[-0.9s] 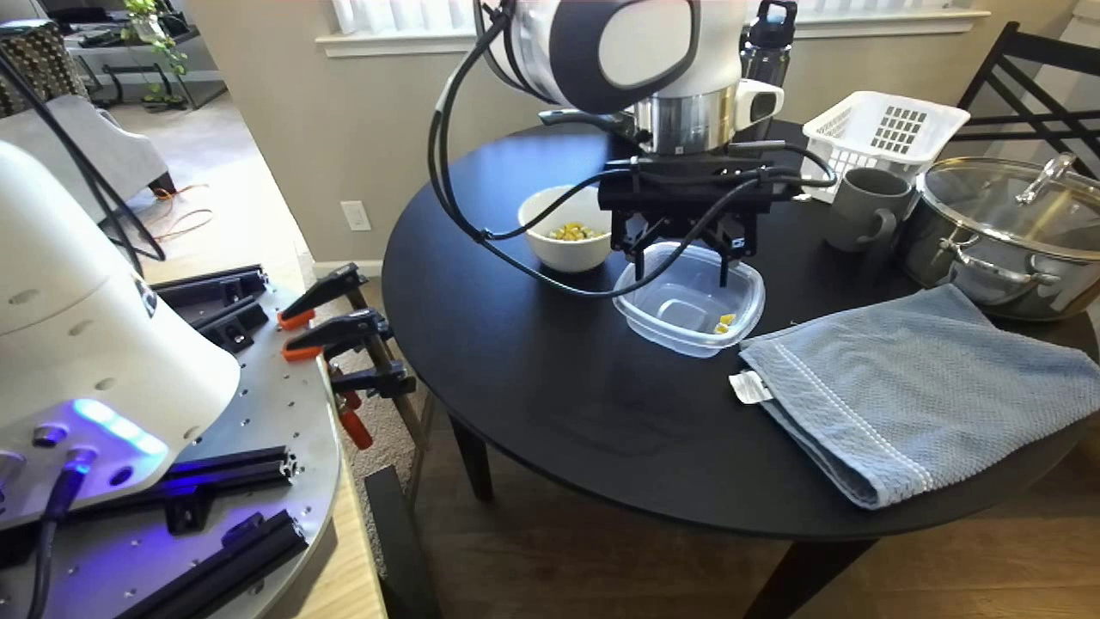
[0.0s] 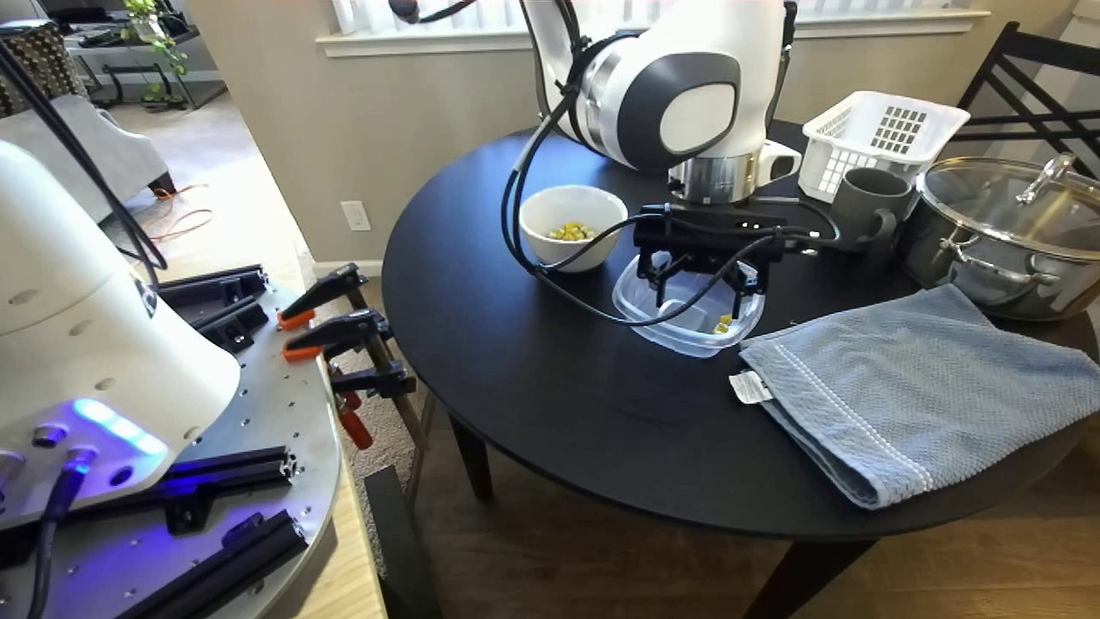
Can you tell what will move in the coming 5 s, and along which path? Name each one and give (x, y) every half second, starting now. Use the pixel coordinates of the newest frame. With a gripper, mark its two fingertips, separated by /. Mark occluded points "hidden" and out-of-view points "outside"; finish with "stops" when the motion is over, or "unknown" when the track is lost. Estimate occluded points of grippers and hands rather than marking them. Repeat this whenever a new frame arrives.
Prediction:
small yellow wrapped candy: (724, 323) (724, 324) (731, 328) (715, 324) (702, 320) (702, 320) (700, 290) (659, 218) (604, 182) (583, 201) (577, 230)
gripper: (732, 315)/(664, 305) (729, 326)/(677, 318) (736, 331)/(680, 323) (720, 325)/(694, 322) (709, 323)/(690, 320) (699, 321)/(698, 320) (712, 290)/(711, 290) (657, 211)/(656, 211) (603, 177)/(603, 177) (592, 171)/(576, 167) (611, 174)/(566, 163)

